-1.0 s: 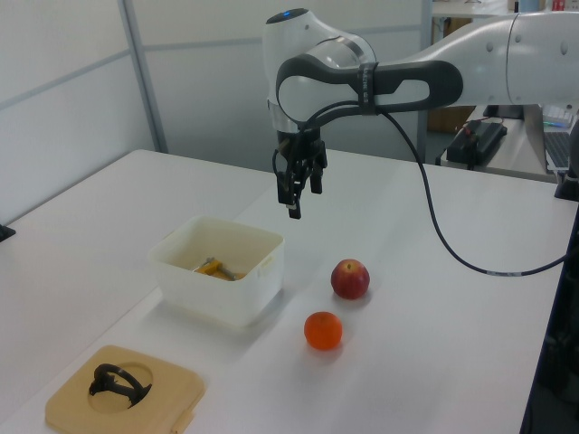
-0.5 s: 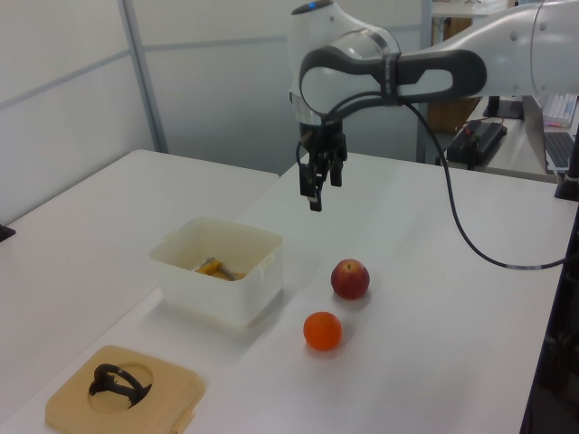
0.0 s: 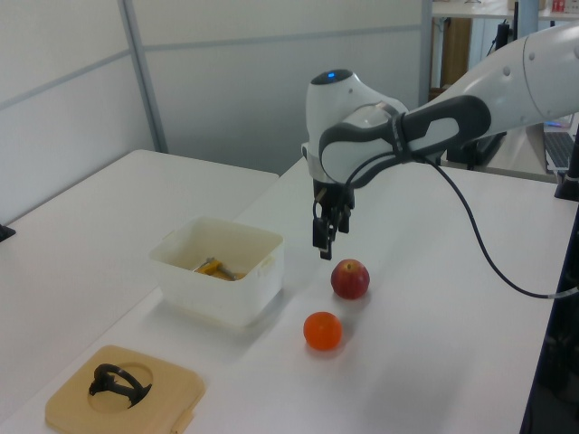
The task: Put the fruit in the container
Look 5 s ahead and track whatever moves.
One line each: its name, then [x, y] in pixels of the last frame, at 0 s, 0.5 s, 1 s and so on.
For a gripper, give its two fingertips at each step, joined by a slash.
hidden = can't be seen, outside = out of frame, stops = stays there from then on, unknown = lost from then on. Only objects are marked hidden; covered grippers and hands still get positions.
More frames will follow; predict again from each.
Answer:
red apple: [350, 279] [350, 279] [352, 277] [337, 257] [301, 212] [254, 235] [255, 269] stops
gripper: [343, 233]/[326, 258] [356, 248]/[342, 275] [358, 260]/[346, 287] [354, 258]/[342, 284] [312, 206]/[292, 224] [265, 228]/[240, 244] [285, 222]/[259, 240] [318, 266]/[302, 291] [333, 298]/[324, 329] [330, 311]/[323, 343] [328, 319]/[323, 347]

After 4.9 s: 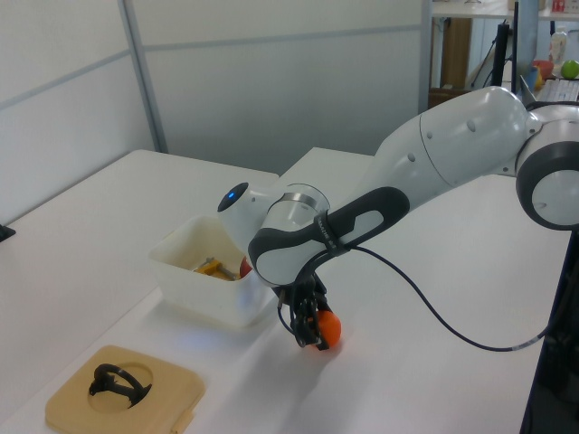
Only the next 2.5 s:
orange fruit: [322, 330] [293, 293] [263, 255] hidden hidden hidden
gripper: [329, 319]/[324, 347] [301, 285]/[293, 312] [263, 224]/[243, 244] [261, 223]/[236, 245] [302, 216]/[277, 239] [306, 211]/[282, 234]

